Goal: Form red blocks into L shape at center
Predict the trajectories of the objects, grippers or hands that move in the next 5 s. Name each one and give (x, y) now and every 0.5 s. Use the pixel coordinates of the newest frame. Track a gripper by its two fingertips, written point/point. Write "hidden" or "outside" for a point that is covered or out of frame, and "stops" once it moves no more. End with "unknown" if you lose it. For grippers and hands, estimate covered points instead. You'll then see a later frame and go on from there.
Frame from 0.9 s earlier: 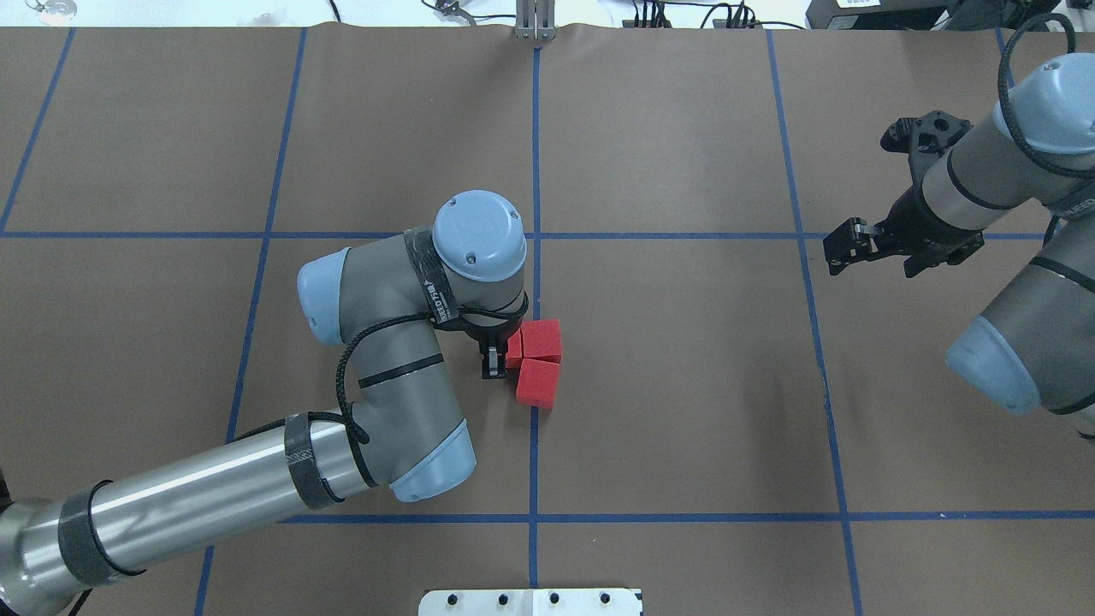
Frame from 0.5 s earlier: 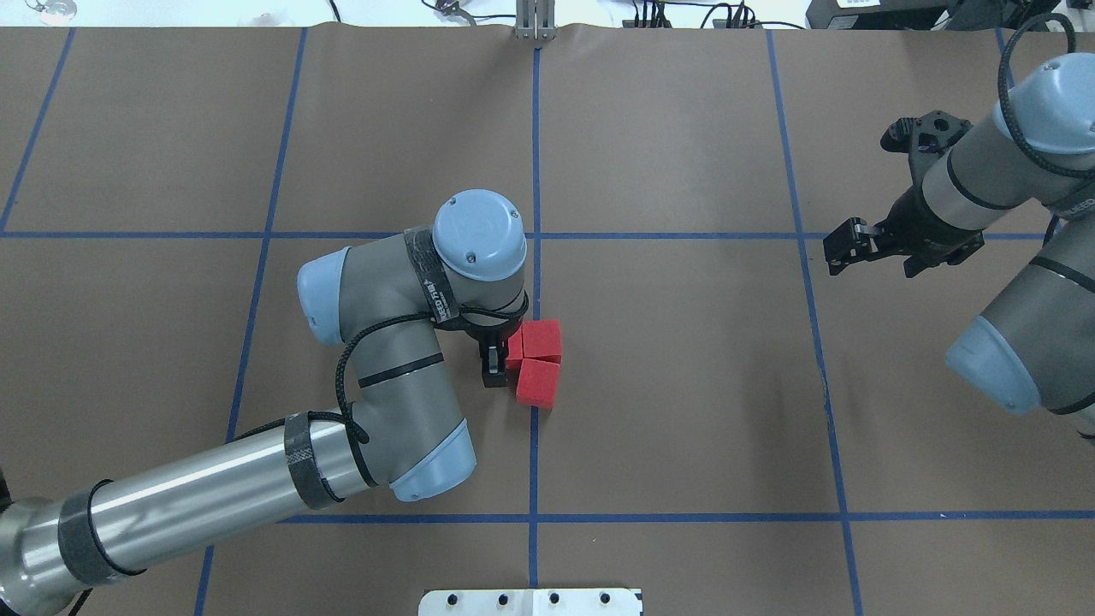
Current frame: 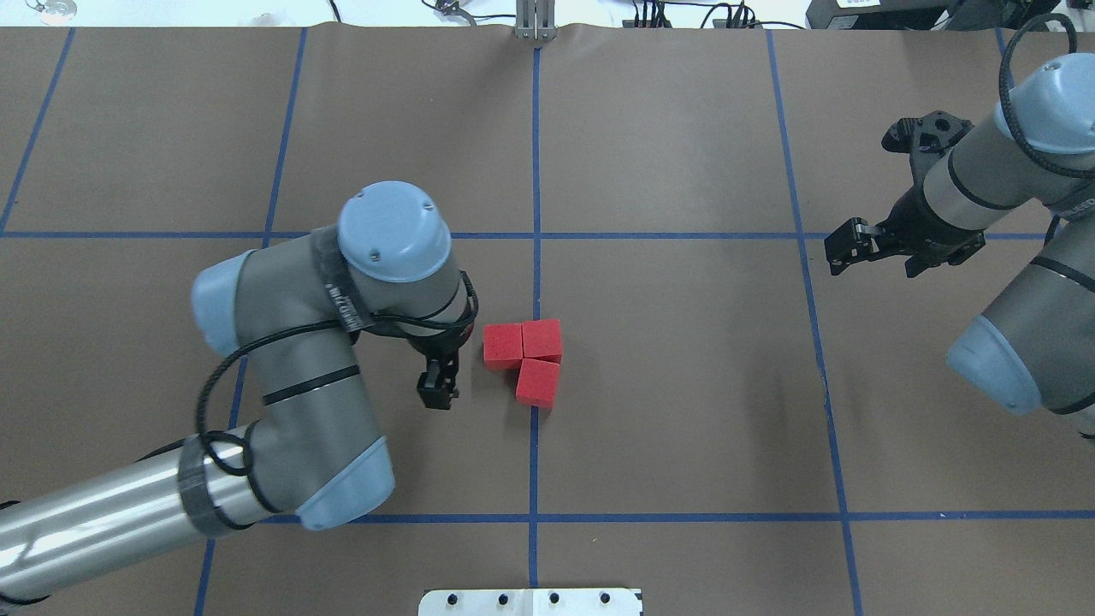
robot's left gripper: (454, 390)/(466, 326) (304, 427)/(342, 360) (125, 365)/(190, 310) outside/(4, 261) outside outside outside outside outside outside outside
robot's right gripper: (836, 270)/(906, 271) (865, 264)/(936, 266) (959, 239)/(1032, 241) (1085, 244)/outside outside outside outside outside outside outside outside

